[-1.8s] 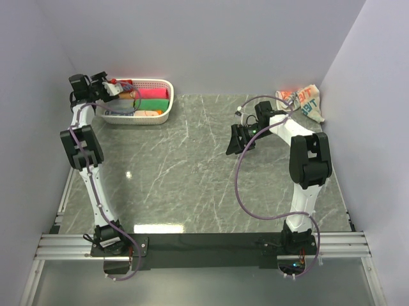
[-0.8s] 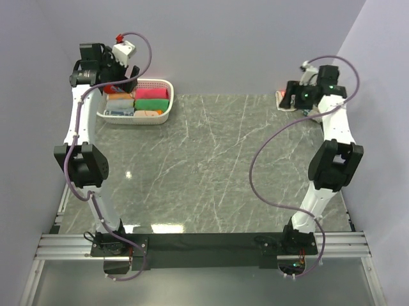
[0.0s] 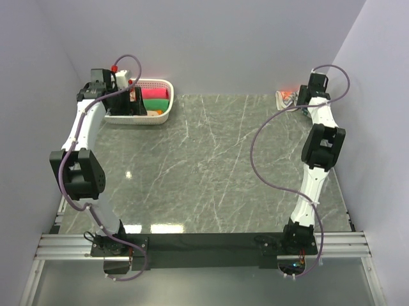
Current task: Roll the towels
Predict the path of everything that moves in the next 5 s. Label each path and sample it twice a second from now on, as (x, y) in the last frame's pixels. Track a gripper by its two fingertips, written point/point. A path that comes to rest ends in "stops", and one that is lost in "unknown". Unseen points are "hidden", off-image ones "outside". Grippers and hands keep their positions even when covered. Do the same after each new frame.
striped rabbit-print towel: (303, 103) (303, 103) (303, 103) (303, 103) (302, 103) (300, 104) (294, 110) (288, 115) (288, 117) (262, 138) (216, 172)
robot's left gripper: (128, 114)/(147, 113) (129, 109)/(147, 109) (128, 114)/(147, 115) (129, 116)/(147, 117) (130, 116)/(148, 117) (131, 110)/(148, 112) (134, 121)/(150, 125) (136, 133)/(151, 138) (135, 132)/(151, 137) (131, 135)/(148, 139) (146, 159)/(159, 164)
robot's right gripper: (302, 107)/(313, 108) (302, 104)/(318, 104) (309, 104)/(309, 104) (307, 111)/(309, 110) (313, 111)/(315, 110) (301, 122)/(301, 122) (253, 142)/(253, 142) (235, 140)/(246, 135) (275, 128)/(288, 127) (259, 145)/(259, 145) (209, 159)/(213, 156)

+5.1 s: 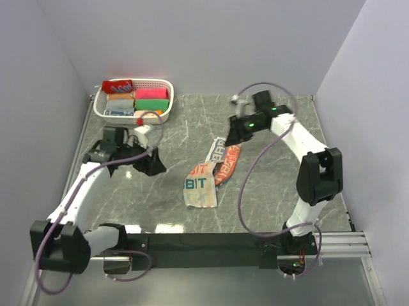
striped rabbit-print towel: (212, 173) (213, 173) (208, 176) (203, 179) (203, 180) (204, 180) (204, 178) (202, 169) (190, 169) stops
robot's left gripper: (154, 162)/(166, 169) (187, 189)/(194, 201) (201, 195)/(205, 204) (166, 181)/(166, 181) (168, 181)/(171, 194) (179, 197)/(182, 211) (177, 196)/(177, 196) (153, 163)/(153, 163) (138, 174)/(139, 174) (145, 138)/(152, 142) (153, 136)/(160, 138)
robot's right gripper: (224, 146)/(228, 144) (237, 144)/(243, 144) (238, 156)/(238, 156) (244, 174)/(244, 174) (242, 171)/(246, 170) (235, 161)/(239, 159) (237, 161)/(237, 161) (251, 147)/(251, 147) (257, 174)/(257, 174) (254, 175)/(254, 175) (252, 173)/(252, 173)

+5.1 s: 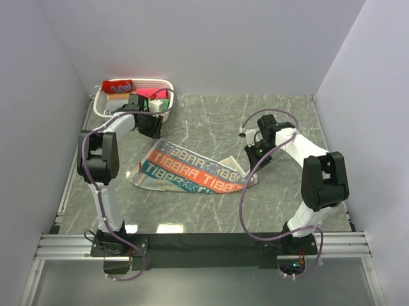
striped rabbit-print towel: (189, 170) (189, 170) (187, 165) (197, 170) (202, 175) (198, 173) (194, 167) (194, 166) (194, 166) (194, 167) (190, 171)
robot's left gripper: (154, 135)/(161, 137) (159, 137)/(163, 139) (156, 131)/(156, 131) (133, 137)/(133, 137) (131, 153)/(131, 153) (135, 148)/(135, 148) (127, 137)/(136, 140) (133, 185)/(135, 187) (136, 189)/(138, 191) (138, 192)/(139, 193) (129, 195)/(129, 195)
robot's right gripper: (252, 173)/(252, 173) (253, 170)/(253, 170) (252, 150)/(252, 150) (264, 149)/(264, 149) (275, 155)/(275, 155) (248, 143)/(248, 143) (252, 141)/(255, 140) (254, 174)/(254, 174) (248, 179)/(248, 179) (252, 181)/(252, 181) (249, 187)/(249, 187)

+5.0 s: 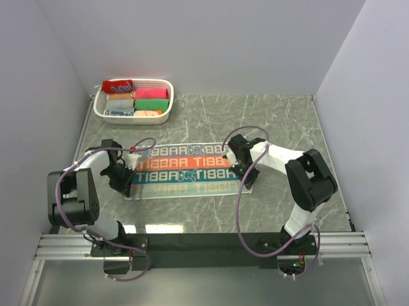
robot's left gripper: (128, 195)/(128, 195) (119, 155)/(129, 159) (122, 138)/(130, 138) (124, 141)/(133, 142) (127, 143)/(133, 143) (133, 147)/(138, 147) (137, 147)/(137, 147) (131, 135)/(131, 135) (126, 154)/(126, 154) (125, 176)/(125, 176) (125, 179)/(125, 179)
robot's right gripper: (248, 188)/(248, 188) (247, 160)/(258, 155) (244, 139)/(248, 138) (241, 145)/(245, 144) (242, 145)/(242, 145) (241, 145)/(241, 145) (241, 138)/(241, 138) (243, 134)/(243, 134) (247, 146)/(247, 146) (246, 169)/(246, 169) (243, 169)/(243, 169)

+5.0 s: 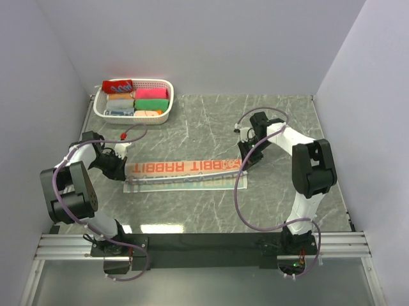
robot's left gripper: (125, 179)/(125, 179) (123, 174)/(123, 174) (125, 182)/(125, 182) (123, 182)/(126, 184) (122, 167)/(129, 171) (122, 158)/(131, 162) (124, 161)/(132, 165) (126, 165)/(132, 169) (126, 166)/(132, 169) (129, 167)/(129, 167) (129, 167)/(129, 167)
robot's right gripper: (243, 169)/(243, 169) (244, 174)/(244, 174) (243, 183)/(243, 183) (243, 177)/(244, 176) (239, 162)/(242, 161) (240, 162)/(249, 158) (241, 167)/(247, 161) (240, 166)/(243, 162) (243, 170)/(246, 166) (244, 168)/(244, 168) (246, 163)/(246, 163)

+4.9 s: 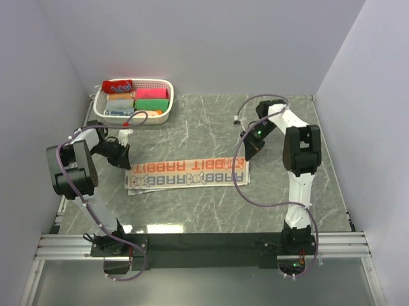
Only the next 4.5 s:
striped rabbit-print towel: (187, 174) (184, 175) (182, 177) (177, 177) stops
robot's left gripper: (130, 168)/(130, 168) (129, 161)/(129, 161) (115, 147)/(122, 149) (127, 167)/(129, 167) (122, 171)/(129, 171) (121, 175)/(130, 175) (117, 174)/(126, 173) (117, 172)/(125, 171) (112, 158)/(119, 158) (115, 162)/(120, 162)
robot's right gripper: (247, 160)/(247, 160) (244, 168)/(244, 168) (242, 183)/(242, 183) (234, 183)/(234, 183) (235, 183)/(235, 183) (235, 183)/(235, 183) (238, 180)/(238, 180) (236, 181)/(237, 181) (240, 178)/(243, 179) (238, 175)/(241, 174)

